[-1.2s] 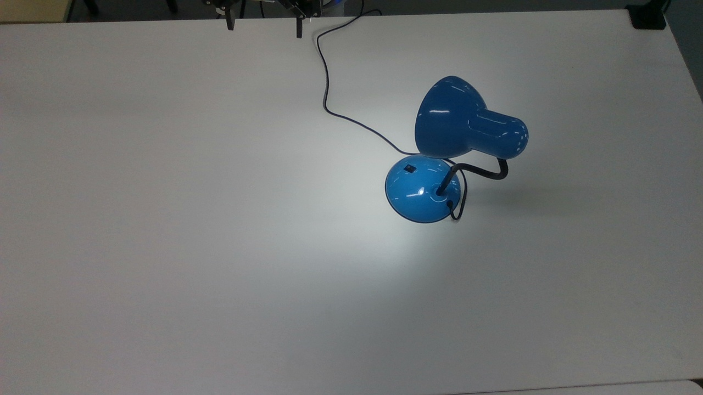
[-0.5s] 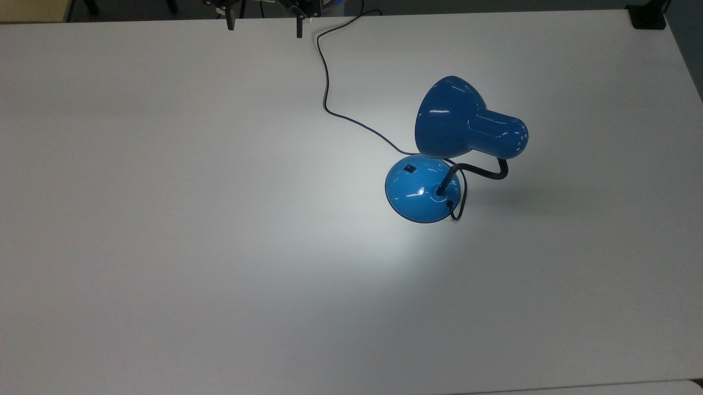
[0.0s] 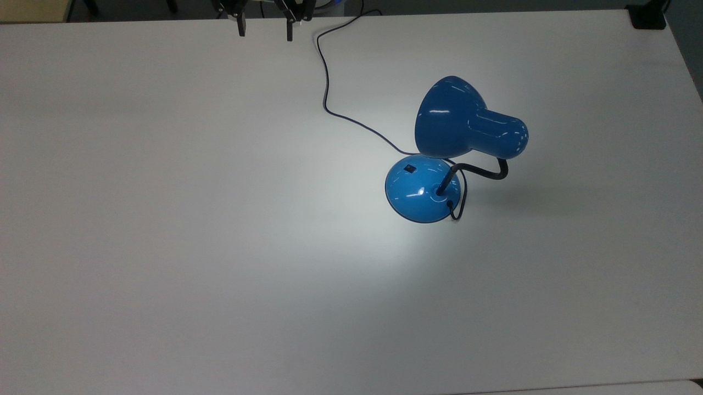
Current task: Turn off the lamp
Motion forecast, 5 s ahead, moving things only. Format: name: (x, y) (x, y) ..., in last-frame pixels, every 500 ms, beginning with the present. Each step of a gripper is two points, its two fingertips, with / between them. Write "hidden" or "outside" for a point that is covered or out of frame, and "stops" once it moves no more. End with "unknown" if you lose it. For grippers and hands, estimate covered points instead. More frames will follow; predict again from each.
black two-finger robot gripper: (242, 35)/(290, 39) (266, 42)/(273, 43) (289, 64)/(295, 64) (341, 123)/(346, 122) (374, 150)/(378, 149) (396, 164)/(400, 162) (407, 171)/(412, 168) (409, 171)/(413, 169) (409, 171)/(413, 169) (406, 170)/(411, 168) (393, 163)/(397, 161)

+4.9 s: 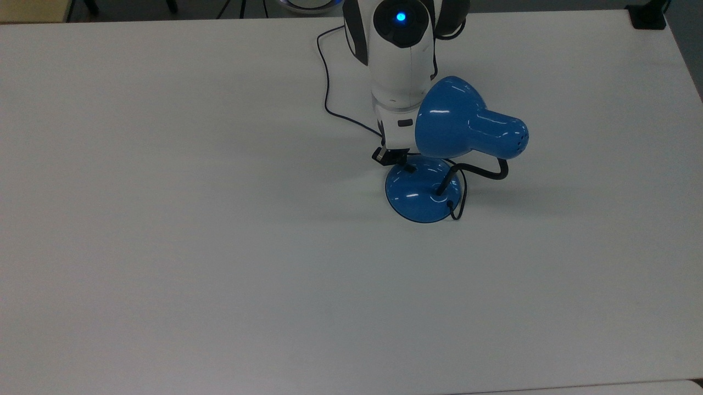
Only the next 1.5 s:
black two-finger robot gripper: (401, 167)/(405, 165) (366, 149)/(370, 147) (299, 101)/(303, 100) (275, 71)/(286, 71)

